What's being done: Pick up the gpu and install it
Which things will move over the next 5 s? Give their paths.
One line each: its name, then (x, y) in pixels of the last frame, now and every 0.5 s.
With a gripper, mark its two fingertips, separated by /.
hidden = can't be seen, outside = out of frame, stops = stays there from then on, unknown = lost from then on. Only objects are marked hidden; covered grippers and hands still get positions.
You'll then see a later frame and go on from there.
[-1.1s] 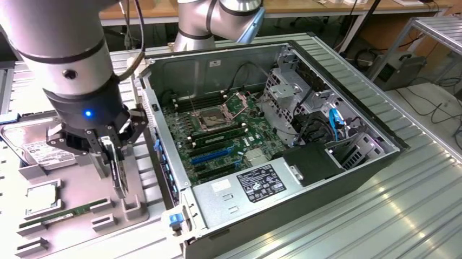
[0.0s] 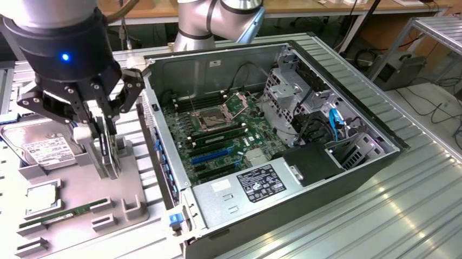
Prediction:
graphics card with black fan: (106, 147) (118, 136) (130, 124) (142, 113) (153, 101) (167, 97) (183, 98) (199, 99) (212, 100) (223, 101) (235, 102)
gripper: (161, 120)/(150, 121) (162, 107)/(151, 108) (170, 90)/(159, 91) (186, 80)/(175, 81) (201, 79)/(191, 80) (218, 78)/(207, 79) (231, 80)/(221, 81) (243, 83)/(234, 84) (256, 87)/(247, 87) (267, 90)/(258, 90) (277, 92)/(268, 93)

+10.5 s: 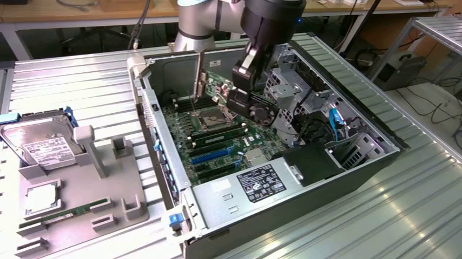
graphics card with black fan: (237, 98) (236, 98) (235, 99) (234, 101) (233, 104) (232, 107) (231, 111) (230, 115) (228, 119) (222, 123) (216, 127)
gripper: (284, 95)/(280, 99) (283, 96)/(280, 100) (283, 96)/(281, 101) (282, 96)/(281, 102) (281, 98)/(281, 103) (280, 100)/(281, 106) (279, 104)/(281, 110) (278, 107)/(280, 112) (277, 107)/(280, 113) (266, 111)/(269, 116) (260, 115)/(263, 121)

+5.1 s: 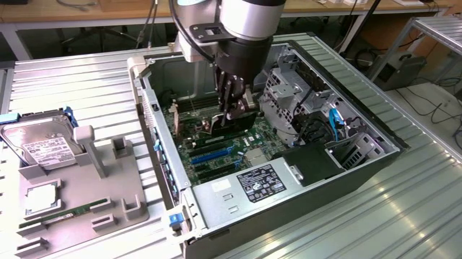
graphics card with black fan: (214, 127) (214, 130) (214, 133) (213, 137) (212, 142) (212, 145) (211, 147) stops
gripper: (260, 115)/(263, 121) (260, 119)/(263, 125) (259, 123)/(262, 129) (258, 126)/(261, 132) (256, 131)/(258, 137) (253, 135)/(255, 141) (252, 139)/(254, 144) stops

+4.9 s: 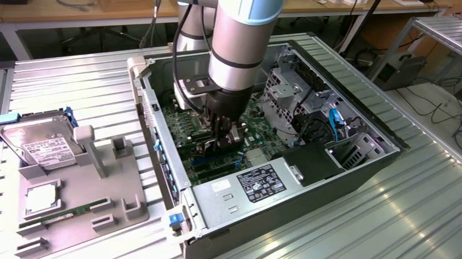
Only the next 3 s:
gripper: (249, 141)/(252, 147) (249, 141)/(252, 147) (249, 139)/(252, 148) (251, 133)/(254, 141) (250, 133)/(252, 138) (249, 134)/(249, 134) (249, 134)/(249, 134)

